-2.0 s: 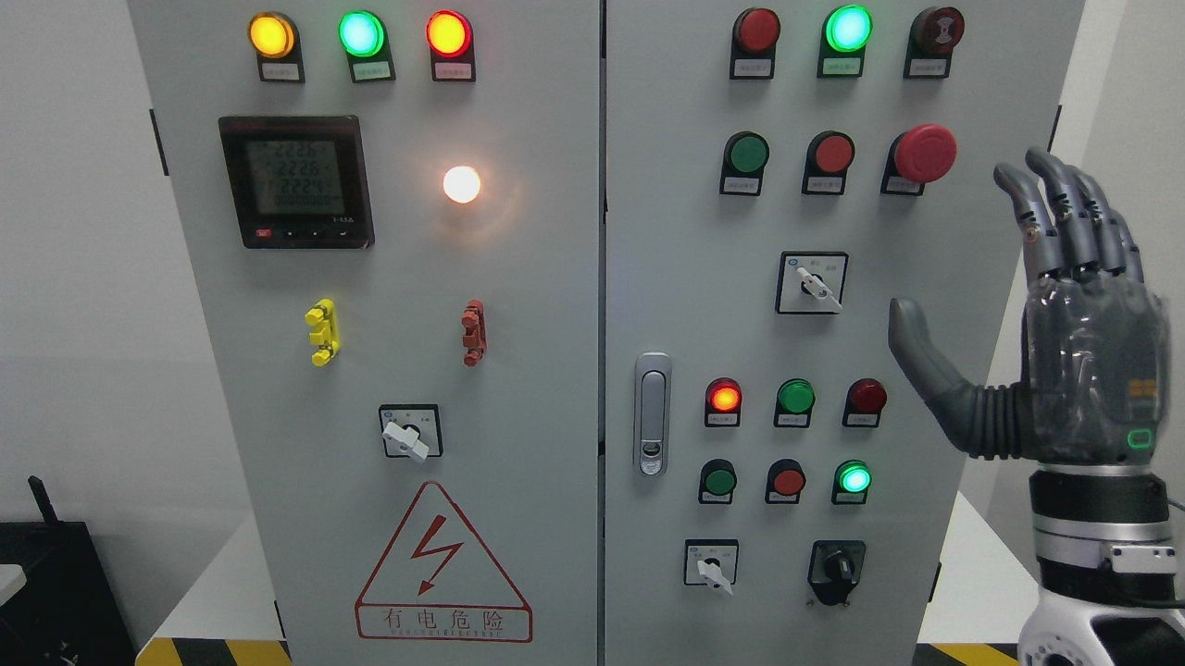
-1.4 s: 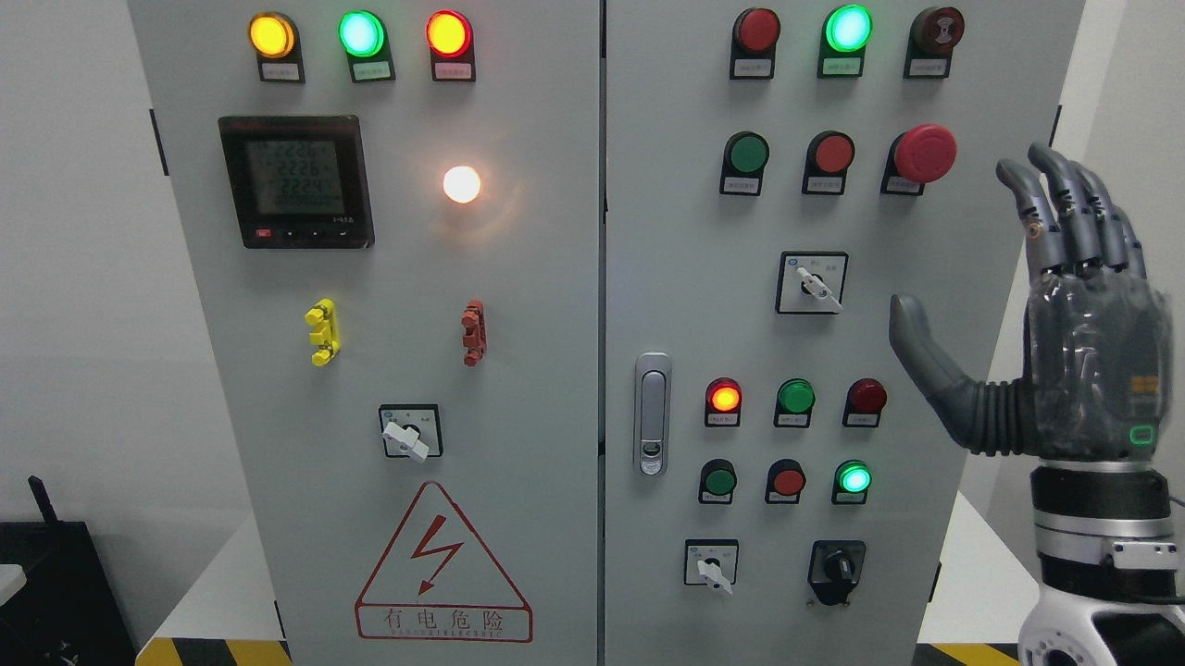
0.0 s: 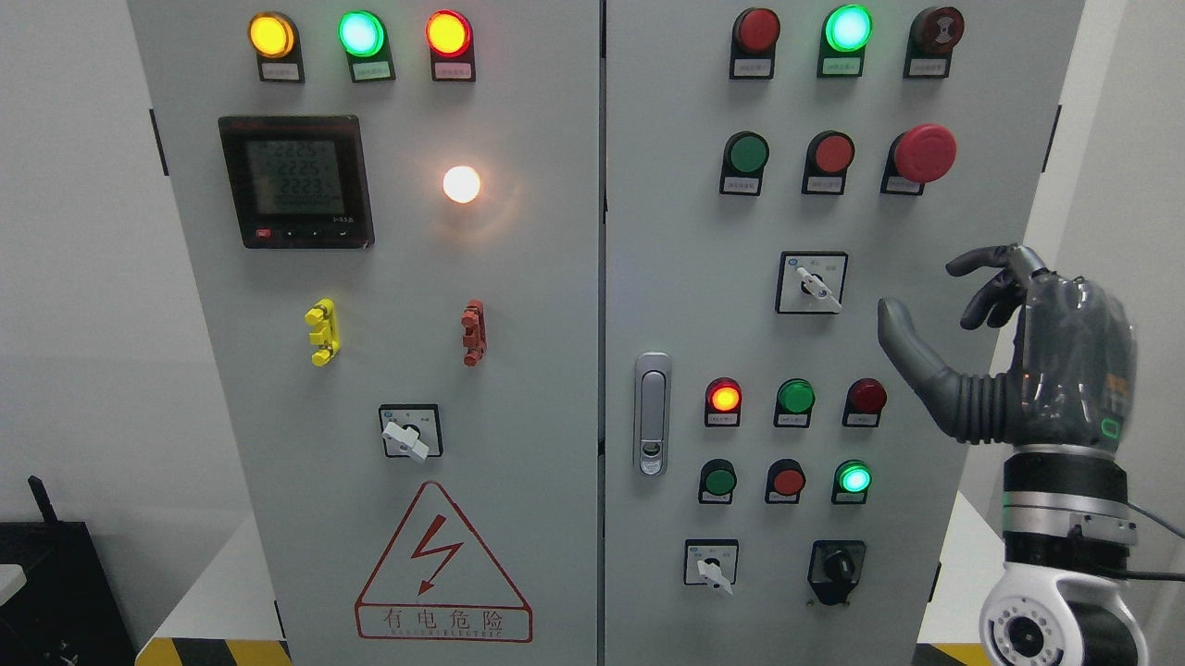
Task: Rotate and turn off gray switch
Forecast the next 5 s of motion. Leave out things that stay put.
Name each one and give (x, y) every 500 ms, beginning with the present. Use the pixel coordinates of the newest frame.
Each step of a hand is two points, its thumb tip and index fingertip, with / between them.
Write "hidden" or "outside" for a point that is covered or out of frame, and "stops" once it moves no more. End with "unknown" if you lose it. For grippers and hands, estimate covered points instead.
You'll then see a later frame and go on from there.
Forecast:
gray robot hand: (887, 302)/(948, 268) (852, 309)/(907, 290) (836, 304)/(886, 297) (824, 298)/(872, 299) (817, 295)/(865, 296) (812, 292)/(861, 294) (808, 290)/(856, 291) (804, 288)/(853, 290) (803, 287)/(851, 292) (795, 286)/(845, 291) (784, 286)/(834, 292)

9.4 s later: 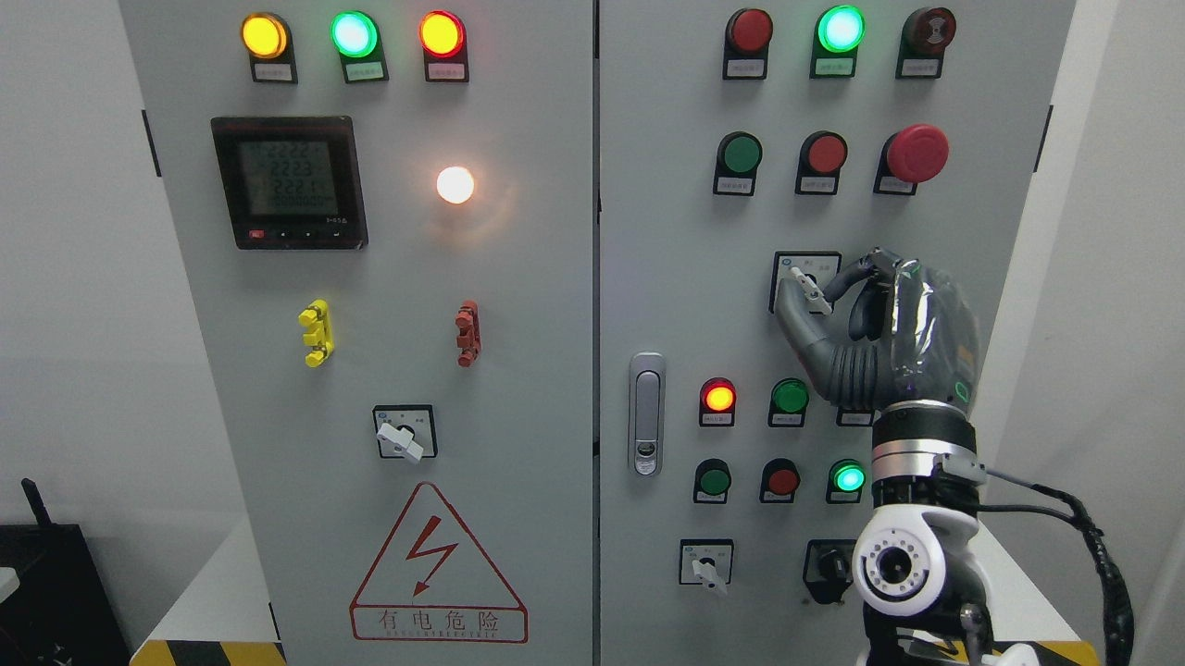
gray robot hand: (787, 278)/(824, 294) (787, 277)/(823, 294) (787, 276)/(821, 294) (788, 276)/(820, 298) (792, 276)/(821, 308) (795, 274)/(822, 315) (794, 272)/(821, 316) (790, 274)/(821, 317) (794, 283)/(824, 322) (799, 292)/(827, 326) (810, 301)/(840, 320)

